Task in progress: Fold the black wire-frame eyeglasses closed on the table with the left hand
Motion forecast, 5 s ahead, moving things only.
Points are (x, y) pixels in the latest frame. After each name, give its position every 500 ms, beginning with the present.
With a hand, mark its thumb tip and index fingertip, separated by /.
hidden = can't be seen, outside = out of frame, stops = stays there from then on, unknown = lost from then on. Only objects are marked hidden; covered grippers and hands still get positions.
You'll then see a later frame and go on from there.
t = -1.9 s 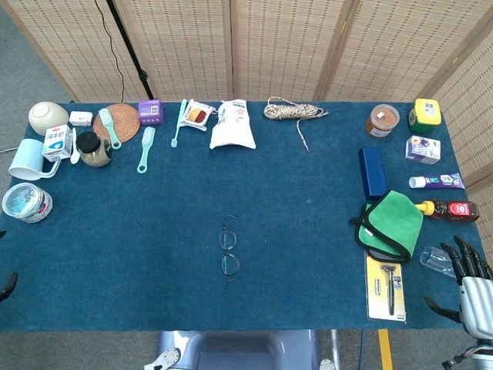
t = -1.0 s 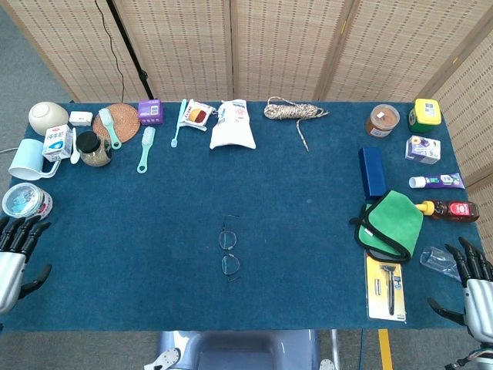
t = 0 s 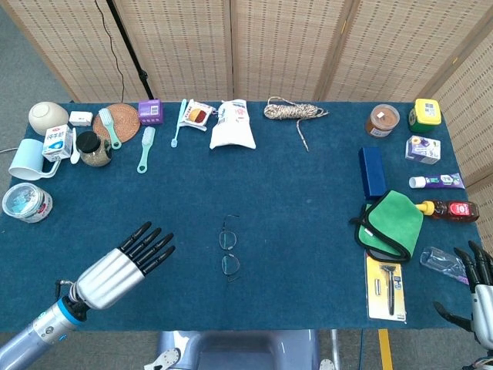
black wire-frame eyeglasses: (230, 250) (230, 250) (230, 250) (229, 250) (229, 250) (210, 260) (186, 247) (171, 242) (160, 243) stops
left robot hand: (148, 271)/(174, 247) (191, 285)/(218, 269) (220, 291)/(246, 283) (229, 290)/(246, 286) (223, 281)/(230, 276) (178, 268)/(184, 264) (151, 255)/(157, 251) (135, 251)/(141, 246) (125, 248)/(131, 244) (126, 248)/(133, 244) (128, 246)/(136, 240)
right robot hand: (434, 302)/(454, 248) (439, 303)/(460, 249) (445, 304)/(469, 251) (451, 306)/(478, 252) (455, 308)/(484, 254) (448, 306)/(474, 252) stops

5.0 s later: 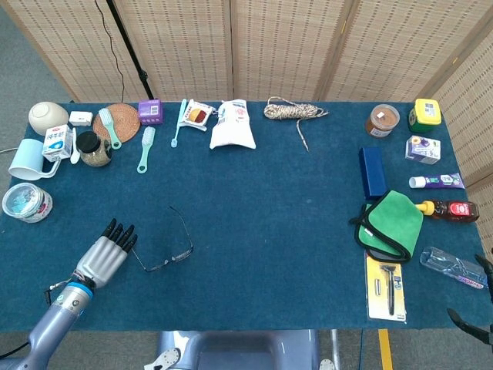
left robot hand: (128, 246)/(136, 240) (126, 241)/(136, 230) (128, 238)/(140, 220) (132, 237)/(148, 214) (147, 258)/(174, 223) (164, 270)/(197, 229) (172, 262)/(199, 226) (174, 258)/(196, 228) stops

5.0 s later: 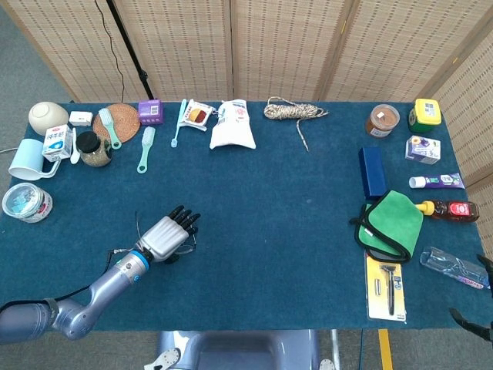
black wire-frame eyeglasses: (166, 240) (165, 241) (166, 237) (166, 236) (166, 236) (167, 236) (172, 235) (178, 235) (178, 235) (178, 235) (171, 236)
left robot hand: (178, 258)/(196, 230) (182, 256)/(195, 232) (181, 249)/(197, 224) (174, 246)/(197, 211) (154, 249)/(178, 212) (137, 251)/(163, 216) (157, 251)/(183, 218) (175, 254)/(200, 220) (189, 261)/(211, 224) (205, 270)/(226, 232) (204, 265)/(221, 226)
right robot hand: (450, 309)/(478, 255) (451, 309)/(479, 256) (452, 310)/(482, 257) (450, 309)/(478, 256) (446, 309)/(474, 255) (445, 310)/(472, 256) (450, 312)/(479, 258) (455, 312)/(485, 259) (456, 314)/(488, 260) (460, 316)/(491, 263) (461, 316)/(491, 263)

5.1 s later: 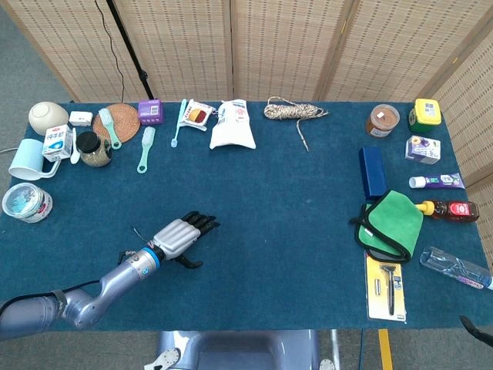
black wire-frame eyeglasses: (169, 237) (155, 239) (154, 238) (156, 238) (163, 242) (169, 247) (169, 247) (169, 247) (167, 247) (165, 247) (164, 245)
left robot hand: (203, 263)/(220, 224) (181, 259)/(198, 220) (167, 251)/(188, 214) (162, 250)/(183, 214) (174, 249)/(194, 212) (183, 253)/(201, 215) (175, 261)/(194, 224) (174, 262)/(190, 225) (175, 263)/(189, 228) (175, 262)/(185, 232) (176, 259)/(183, 233)
right robot hand: (461, 316)/(491, 263) (454, 313)/(484, 260) (452, 312)/(482, 259) (454, 313)/(484, 261) (458, 316)/(490, 263) stops

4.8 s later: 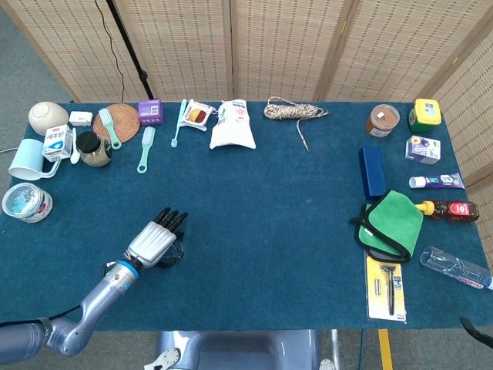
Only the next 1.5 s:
left robot hand: (176, 260)/(183, 234) (175, 258)/(183, 232) (171, 255)/(183, 219) (140, 252)/(149, 206)
right robot hand: (461, 318)/(491, 264) (461, 318)/(491, 264) (458, 314)/(489, 260) (450, 304)/(478, 250)

